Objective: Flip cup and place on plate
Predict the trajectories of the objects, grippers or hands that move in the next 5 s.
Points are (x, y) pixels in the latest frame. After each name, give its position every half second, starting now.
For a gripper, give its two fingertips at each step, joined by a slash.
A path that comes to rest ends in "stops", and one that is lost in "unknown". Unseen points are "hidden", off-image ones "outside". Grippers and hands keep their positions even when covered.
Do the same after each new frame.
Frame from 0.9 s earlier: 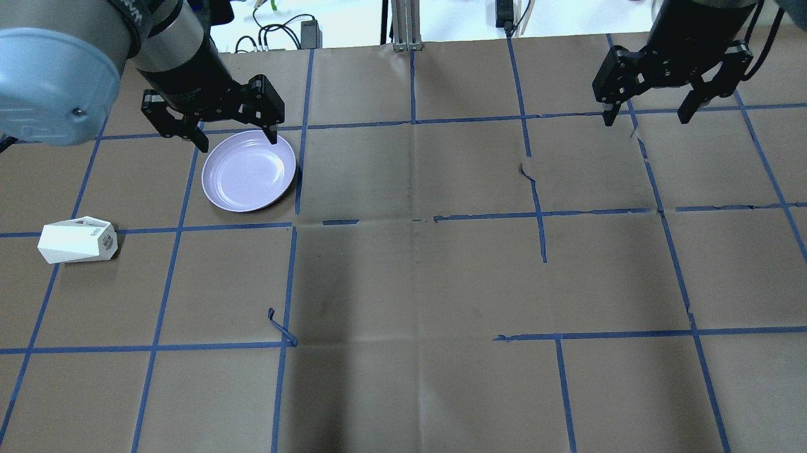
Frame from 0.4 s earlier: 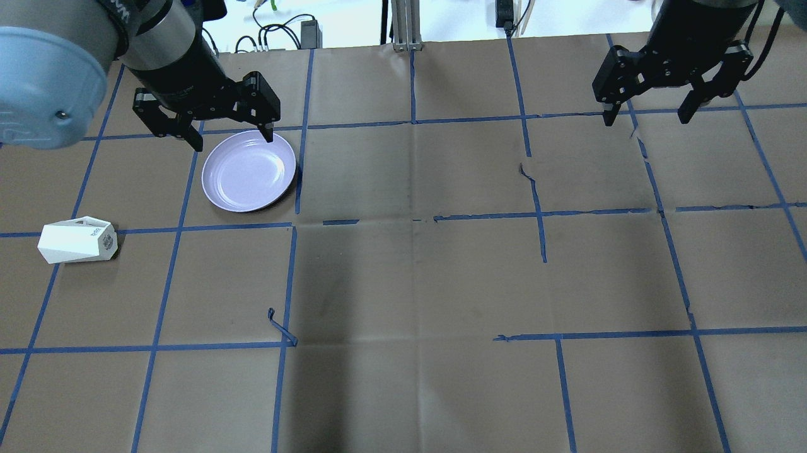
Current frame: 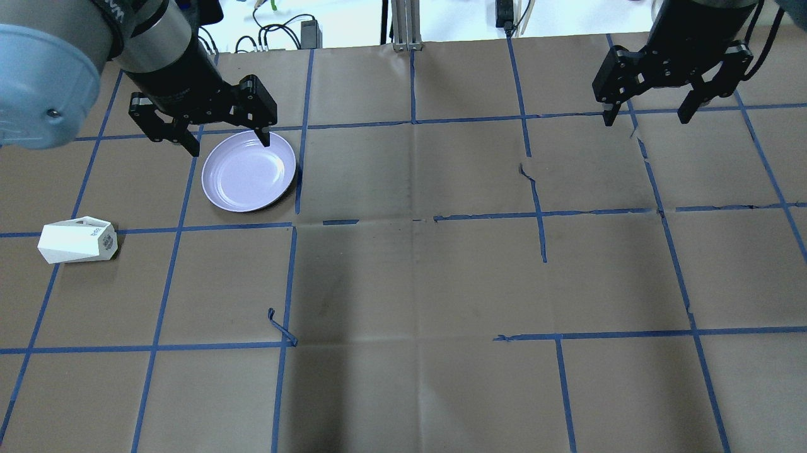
white faceted cup: (78, 240) (78, 240) (78, 240) (78, 240) (78, 240) (78, 240) (78, 240) (78, 240) (73, 235) (52, 217) (32, 199)
robot's left gripper: (201, 149)/(265, 140) (133, 135)/(192, 121) outside/(32, 137) outside outside outside (45, 240)/(30, 230) (63, 245)/(44, 236) (64, 234)/(49, 225) (58, 219)/(57, 218) (17, 190)/(16, 189)

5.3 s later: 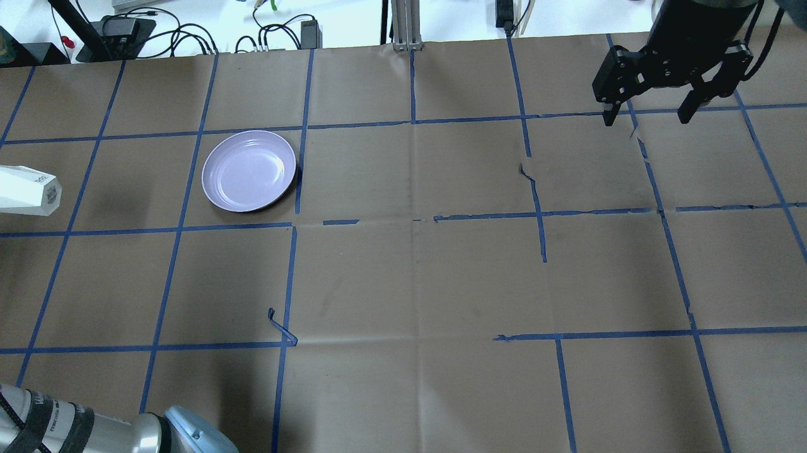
white faceted cup: (21, 190) (40, 144) (108, 117) (193, 111) (235, 150) hidden (248, 171) (244, 169) stops
robot's left gripper: outside (16, 113)/(16, 111) (117, 80)/(119, 79) (210, 88)/(212, 88) (247, 136)/(249, 136) (255, 149)/(257, 149) (248, 152)/(266, 152) (223, 144)/(272, 143) (209, 148)/(266, 139) (197, 170)/(262, 158) (196, 171)/(262, 162)

